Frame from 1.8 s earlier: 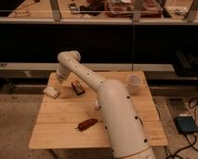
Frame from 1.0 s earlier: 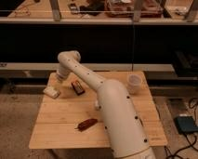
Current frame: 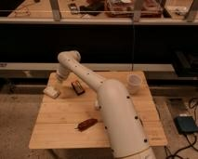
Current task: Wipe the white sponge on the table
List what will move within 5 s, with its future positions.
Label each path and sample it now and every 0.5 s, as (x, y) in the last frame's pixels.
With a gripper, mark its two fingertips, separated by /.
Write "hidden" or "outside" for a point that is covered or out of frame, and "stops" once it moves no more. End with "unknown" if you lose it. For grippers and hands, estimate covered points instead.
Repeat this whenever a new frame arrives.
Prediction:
white sponge: (52, 92) (52, 92) (52, 92) (52, 92) (52, 93) (53, 94) (55, 99) (58, 104) (60, 105) (62, 107) (65, 110)
robot's right gripper: (60, 80)/(56, 91) (60, 80)/(57, 91) (58, 83)/(54, 94) (57, 83)/(53, 95) (54, 91)/(51, 97) (58, 95)/(57, 95) (62, 102)/(62, 103) (64, 104)/(64, 105) (63, 104)/(63, 105) (66, 106)/(66, 107) (70, 111)/(70, 112)

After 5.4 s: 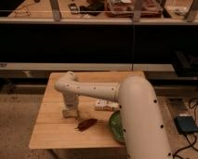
white sponge: (70, 113) (80, 112) (85, 105) (79, 98) (70, 102) (61, 109) (64, 116) (76, 116) (79, 109) (75, 102) (71, 100)
robot's right gripper: (76, 113)/(76, 114) (85, 113)/(85, 114) (90, 106)/(89, 107) (85, 98)/(85, 99) (70, 97)/(70, 98) (61, 106)/(61, 107) (69, 117)/(69, 118) (81, 117)/(81, 119) (89, 109)/(89, 110) (86, 100)/(86, 101) (71, 99)/(70, 100)

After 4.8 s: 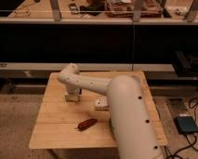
white sponge: (72, 97) (68, 105) (65, 112) (67, 116) (79, 115) (83, 106) (75, 100) (61, 103) (57, 112) (69, 119) (80, 115)
robot's right gripper: (77, 98)/(77, 99) (65, 102)/(65, 103) (63, 110)/(63, 111) (71, 117)/(71, 118) (85, 117)/(84, 119) (90, 107)/(89, 108) (80, 98)/(80, 99) (63, 99)/(63, 100) (60, 110)/(61, 111) (71, 120)/(71, 121) (87, 114)/(87, 115)

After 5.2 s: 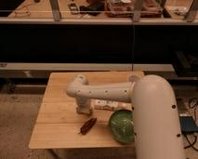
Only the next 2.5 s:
white sponge: (84, 110) (78, 101) (63, 103) (59, 111) (67, 117) (74, 119)
robot's right gripper: (88, 110)/(88, 111) (82, 101)/(82, 102) (66, 100)/(66, 101) (62, 110)/(62, 111) (73, 118)/(73, 119) (82, 115)/(82, 116)

